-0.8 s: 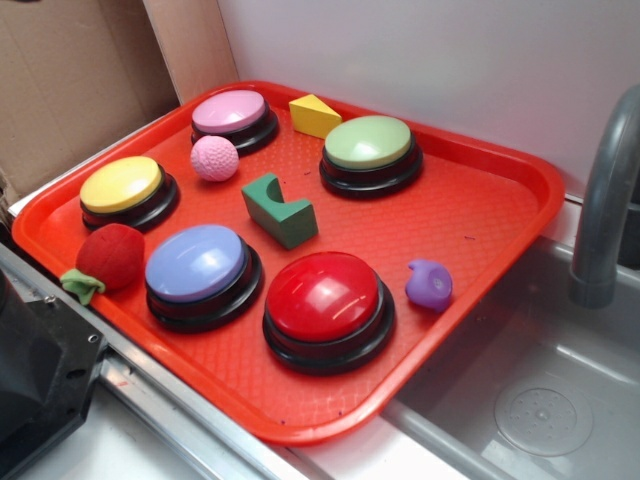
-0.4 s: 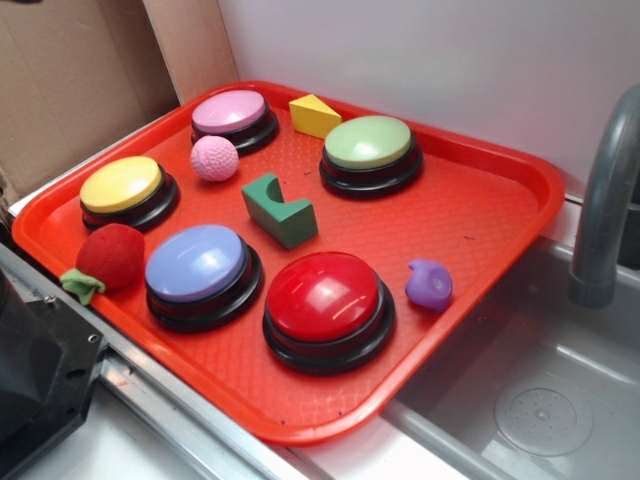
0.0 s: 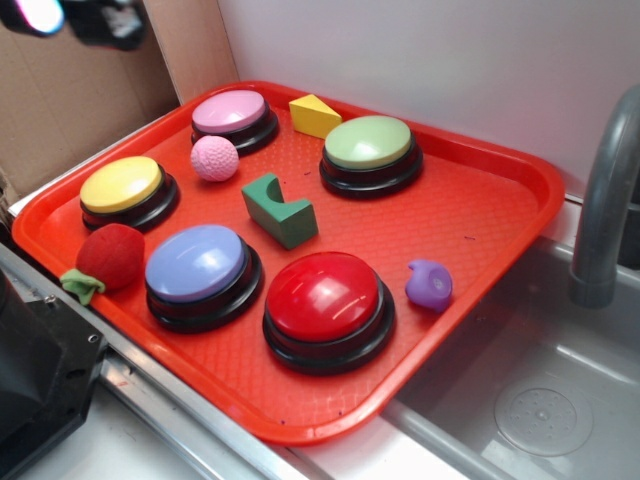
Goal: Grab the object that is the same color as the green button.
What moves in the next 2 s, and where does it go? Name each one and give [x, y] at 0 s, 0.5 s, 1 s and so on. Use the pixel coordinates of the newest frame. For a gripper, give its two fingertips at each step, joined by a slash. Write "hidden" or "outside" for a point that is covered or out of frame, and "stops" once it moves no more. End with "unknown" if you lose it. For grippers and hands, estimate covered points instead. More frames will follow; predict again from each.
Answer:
robot's right gripper: [55, 37]/[121, 47] [165, 110]/[239, 111] [226, 185]/[297, 185] [258, 215]/[324, 215] [263, 213]/[307, 212]

